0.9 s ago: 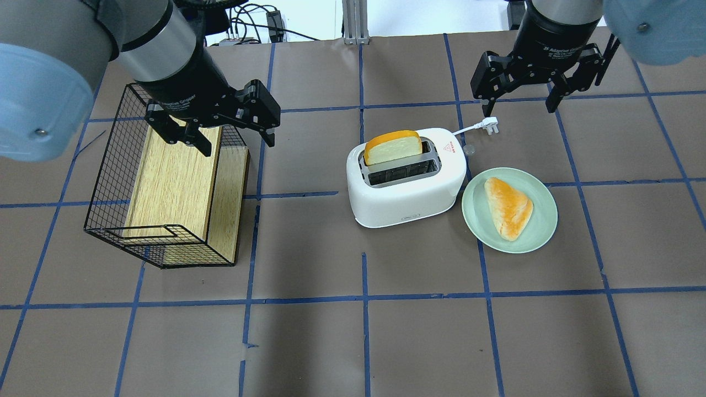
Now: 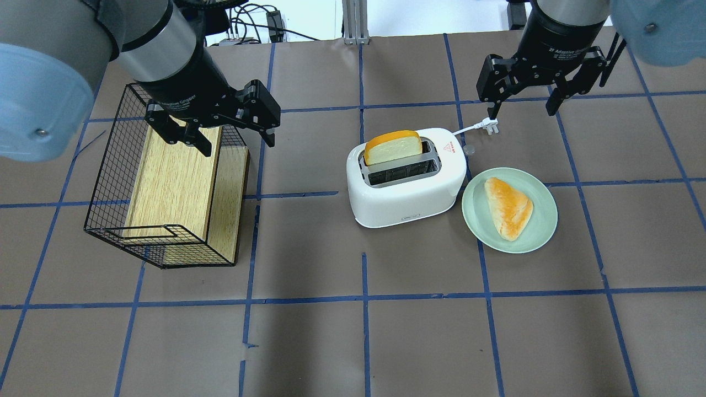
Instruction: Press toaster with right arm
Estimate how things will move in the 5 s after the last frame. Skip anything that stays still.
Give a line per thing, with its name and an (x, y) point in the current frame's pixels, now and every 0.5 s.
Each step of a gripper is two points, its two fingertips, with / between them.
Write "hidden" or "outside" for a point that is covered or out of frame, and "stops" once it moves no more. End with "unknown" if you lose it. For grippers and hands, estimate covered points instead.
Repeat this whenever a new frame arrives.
right gripper: (492, 117)/(550, 114) (500, 116)/(540, 113) (510, 108)/(518, 108) (503, 109)/(508, 112) (499, 123)/(503, 125) (490, 133)/(492, 137) (482, 144)/(484, 148) (478, 158)/(480, 162) stops

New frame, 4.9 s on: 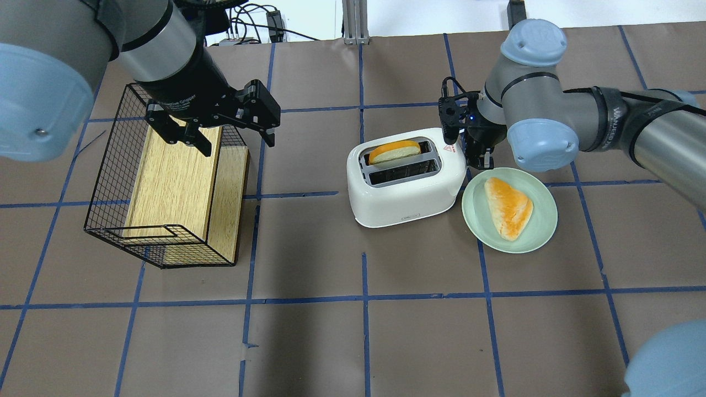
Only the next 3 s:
right gripper: (477, 164)/(479, 168) (484, 142)/(487, 145) (491, 120)/(495, 123) (506, 108)/(511, 111) (510, 117)/(517, 118) (500, 121)/(530, 121) (484, 121)/(548, 121)

